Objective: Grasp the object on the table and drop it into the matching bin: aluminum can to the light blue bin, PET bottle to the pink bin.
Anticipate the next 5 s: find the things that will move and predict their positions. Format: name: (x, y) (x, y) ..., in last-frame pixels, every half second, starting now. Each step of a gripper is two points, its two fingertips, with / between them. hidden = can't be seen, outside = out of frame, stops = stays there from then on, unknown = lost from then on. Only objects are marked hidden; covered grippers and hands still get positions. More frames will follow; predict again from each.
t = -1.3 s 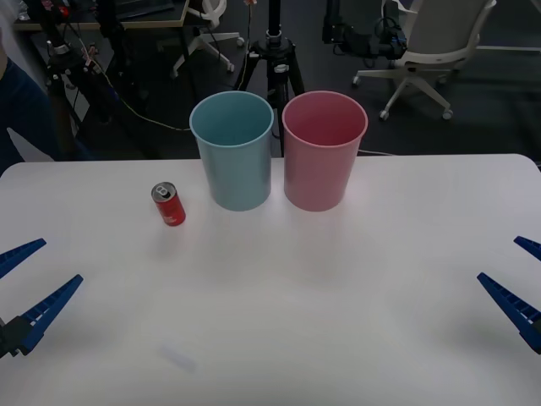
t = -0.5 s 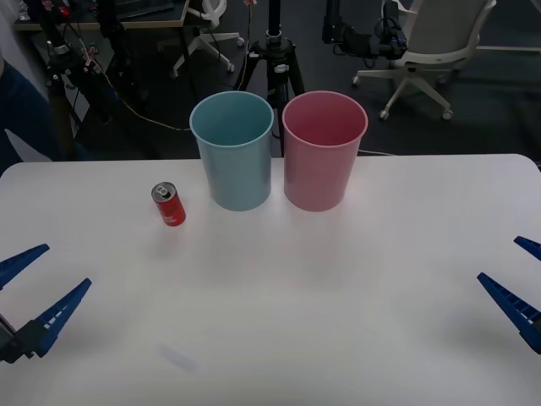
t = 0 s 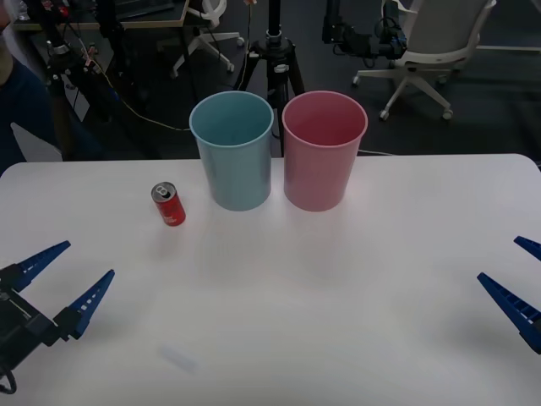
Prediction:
red aluminum can: (168, 204) (168, 204) (168, 204) (168, 204) (168, 204) (168, 204) (168, 204) (167, 204) (166, 205) (152, 209) (133, 214)
robot's left gripper: (110, 272)/(69, 246) (135, 260)/(98, 236) (144, 245)/(107, 225) (162, 227)/(124, 210) (185, 219)/(148, 205) (185, 202)/(147, 190) (192, 200)/(153, 190) (188, 197)/(157, 189) (173, 192)/(170, 191) (170, 193)/(168, 192) (141, 199)/(139, 199)

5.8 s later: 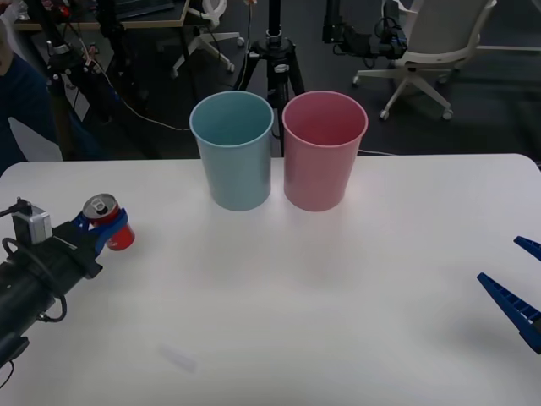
red aluminum can: (109, 222) (114, 197) (119, 172) (125, 134) (143, 111) (166, 78) (189, 66) (212, 73) (222, 73) (223, 72) (228, 73)
robot's left gripper: (119, 205)/(116, 204) (127, 189)/(124, 188) (132, 155)/(129, 153) (140, 113)/(138, 111) (157, 92)/(155, 91) (180, 57)/(178, 55) (205, 50)/(202, 49) (227, 58)/(224, 57) (236, 56)/(233, 54) (235, 56)/(232, 55) (240, 57)/(237, 55)

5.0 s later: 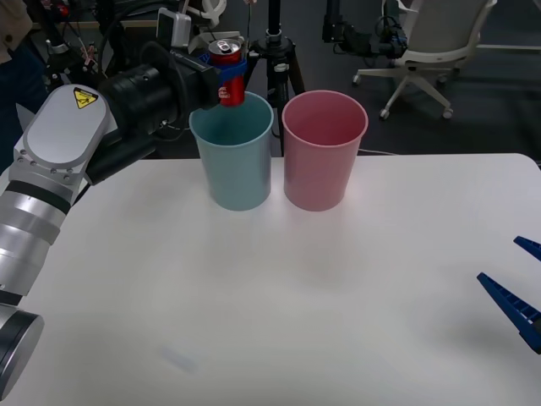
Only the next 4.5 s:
red aluminum can: (228, 73) (237, 144) hidden hidden hidden hidden hidden hidden hidden hidden
robot's left gripper: (240, 57)/(237, 55) (254, 64)/(222, 47) (259, 65)/(217, 45) (247, 63)/(207, 41) (215, 72)/(178, 46) (183, 101)/(150, 74) (153, 154)/(123, 126) (129, 210)/(98, 181) (107, 249)/(72, 221) (91, 280)/(57, 250)

